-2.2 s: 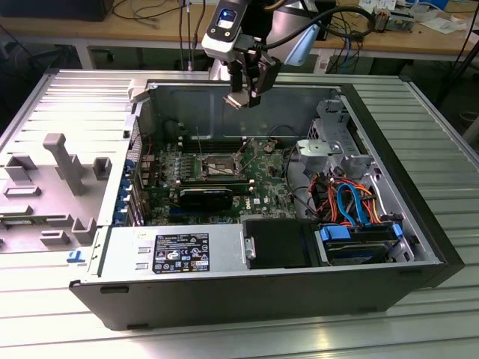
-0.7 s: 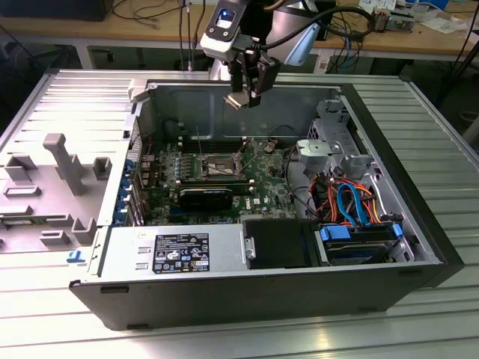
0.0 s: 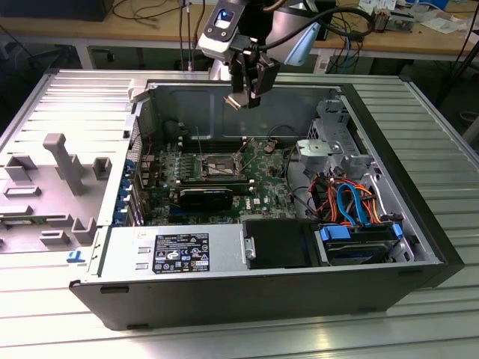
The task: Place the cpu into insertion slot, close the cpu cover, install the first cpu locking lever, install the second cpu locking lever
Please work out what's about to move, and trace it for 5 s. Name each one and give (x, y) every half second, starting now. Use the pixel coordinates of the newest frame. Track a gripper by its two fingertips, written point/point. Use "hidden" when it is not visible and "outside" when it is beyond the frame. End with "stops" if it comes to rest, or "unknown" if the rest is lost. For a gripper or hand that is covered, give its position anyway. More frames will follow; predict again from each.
gripper: (251, 105)/(238, 92) (251, 106)/(238, 92) (251, 106)/(239, 93) (251, 106)/(239, 93) (251, 106)/(239, 93) (251, 106)/(239, 93) (251, 108)/(240, 94) (247, 112)/(239, 97) stops

